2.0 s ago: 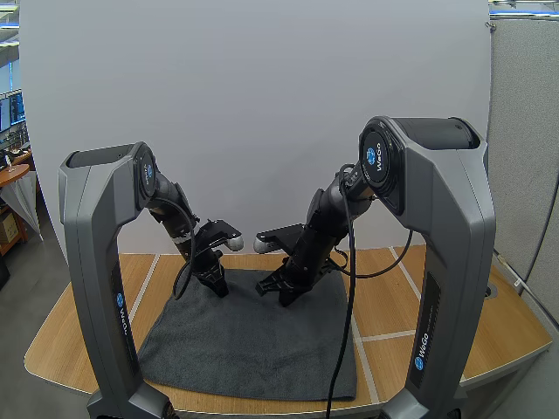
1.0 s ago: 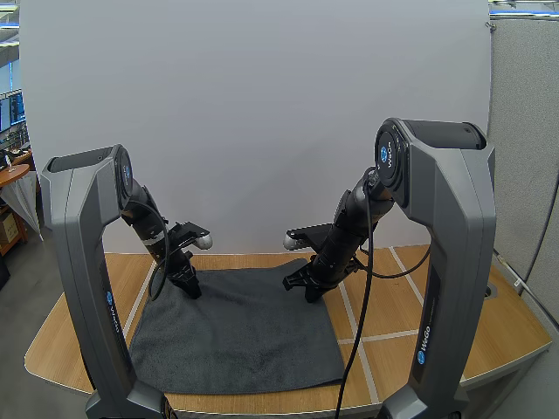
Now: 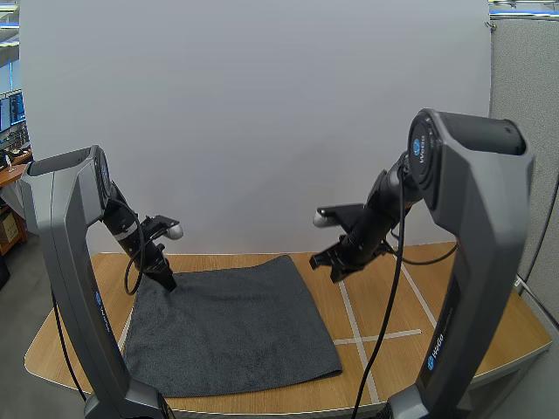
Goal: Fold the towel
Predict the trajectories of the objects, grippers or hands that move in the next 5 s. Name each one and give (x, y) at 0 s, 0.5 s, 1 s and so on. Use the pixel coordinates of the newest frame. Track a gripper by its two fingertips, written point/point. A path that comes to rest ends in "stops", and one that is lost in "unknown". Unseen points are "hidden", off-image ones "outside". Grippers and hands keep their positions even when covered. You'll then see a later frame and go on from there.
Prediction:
dark gray towel: (227, 333) (230, 332) (232, 331) (245, 326) (260, 319) (260, 319) (260, 319) (260, 319) (260, 319) (260, 318) (254, 320)
left gripper: (170, 291)/(176, 286) (152, 278)/(157, 273) (134, 265)/(139, 260) (124, 257)/(128, 252) stops
right gripper: (332, 279)/(335, 282) (318, 288)/(321, 291) (304, 296)/(307, 299) (308, 299)/(311, 303) (326, 280)/(330, 283) (324, 255)/(331, 258) (320, 257)/(334, 260) (317, 259)/(337, 261) (317, 263)/(331, 263) (316, 257)/(320, 256) (277, 253)/(280, 252)

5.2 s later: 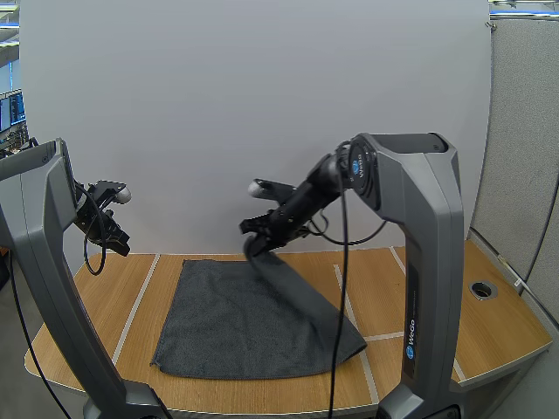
dark gray towel: (250, 322) (239, 321) (235, 321) (231, 321) (229, 320) stops
left gripper: (125, 256)/(129, 251) (128, 253)/(132, 247) (126, 242)/(130, 236) (126, 242)/(130, 236) (127, 244)/(131, 238) (128, 247)/(133, 241) (129, 250)/(133, 244) (127, 252)/(132, 246) (125, 254)/(130, 248) (117, 241)/(122, 235) (110, 224)/(116, 216)
right gripper: (252, 255)/(256, 253) (212, 260)/(216, 258) (206, 260)/(210, 258) (197, 267)/(201, 265) (190, 263)/(201, 261) (184, 258)/(203, 254) (187, 258)/(215, 253) (233, 283)/(261, 276) (279, 307)/(307, 298) (302, 323)/(331, 316) (296, 328)/(324, 323)

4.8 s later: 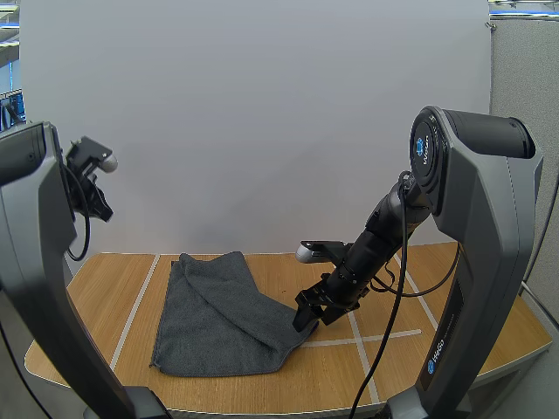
left gripper: (107, 221)/(112, 215) (116, 229)/(122, 219) (116, 229)/(123, 218) (154, 215)/(163, 194) (173, 233)/(186, 191) (186, 226)/(197, 191) (195, 210)/(202, 195) (200, 228)/(208, 209) (195, 240)/(204, 219) (191, 238)/(199, 217) (185, 240)/(194, 219)
right gripper: (298, 329)/(326, 324) (294, 327)/(322, 321) (291, 324)/(319, 319) (288, 326)/(313, 322) (293, 324)/(321, 320) (295, 322)/(324, 319) (295, 320)/(323, 317) (295, 319)/(323, 315) (293, 324)/(319, 320) (291, 326)/(309, 324) (288, 327)/(293, 329)

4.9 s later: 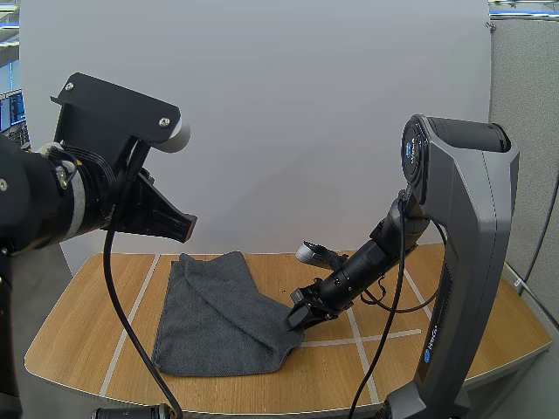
dark gray towel: (224, 319) (223, 319) (217, 320) (211, 321) (204, 323) (197, 325) stops
left gripper: (186, 240)/(195, 219) (182, 242)/(190, 221) (179, 235)/(187, 214) (176, 233)/(185, 211) (174, 242)/(183, 220) (176, 249)/(186, 228) (177, 256)/(186, 236) (175, 262)/(185, 243) (176, 267)/(186, 251) (183, 258)/(190, 247) (169, 271)/(176, 262)
right gripper: (288, 327)/(293, 329) (286, 325)/(289, 327) (238, 330)/(242, 334) (193, 334)/(198, 338) (167, 334)/(171, 338) (150, 345)/(159, 348) (144, 329)/(162, 326) (172, 303)/(186, 301) (222, 305)/(226, 310) (232, 341)/(237, 346) (238, 316)/(243, 319)

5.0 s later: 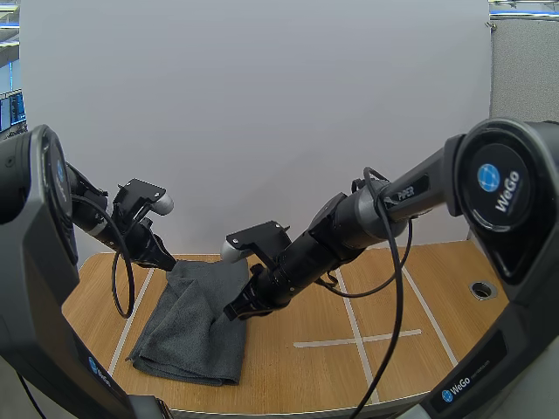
dark gray towel: (197, 325) (197, 325) (203, 322) (230, 316) (251, 315) (254, 315) (255, 316) (270, 323) (279, 327) stops
left gripper: (169, 271)/(176, 262) (175, 252)/(181, 243) (178, 237)/(184, 224) (179, 232)/(185, 218) (176, 238)/(183, 225) (175, 242)/(182, 229) (177, 238)/(184, 226) (177, 240)/(183, 227) (196, 256)/(204, 245) (234, 290)/(241, 283) (252, 321)/(259, 316)
right gripper: (238, 316)/(243, 319) (218, 272)/(222, 276) (229, 277)/(233, 279) (273, 288)/(277, 291) (307, 306)/(310, 310) (310, 292)/(313, 296) (312, 288)/(315, 292) (332, 315)/(335, 319) (342, 328)/(345, 331) stops

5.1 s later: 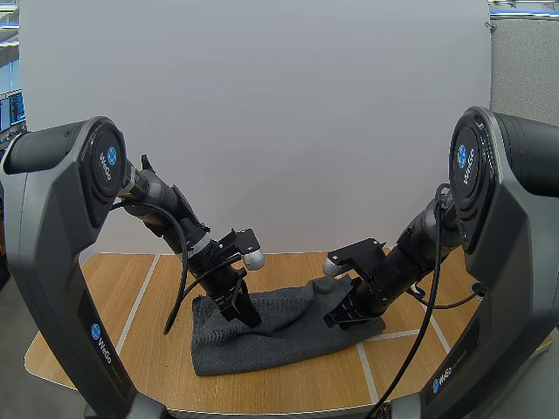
dark gray towel: (279, 327) (279, 327) (279, 327) (273, 316) (260, 315) (265, 317) stops
left gripper: (253, 326)/(260, 321) (249, 322)/(256, 318) (233, 319)/(241, 316) (223, 308)/(230, 305) (214, 307)/(220, 303) (218, 309)/(224, 304) (207, 296)/(213, 291) (186, 274)/(192, 269) (204, 281)/(211, 276) (232, 295)/(240, 291) (248, 298)/(256, 295)
right gripper: (340, 326)/(343, 330) (338, 325)/(341, 328) (338, 325)/(341, 328) (338, 325)/(341, 328) (314, 312)/(318, 315) (318, 319)/(321, 322) (319, 322)/(323, 325) stops

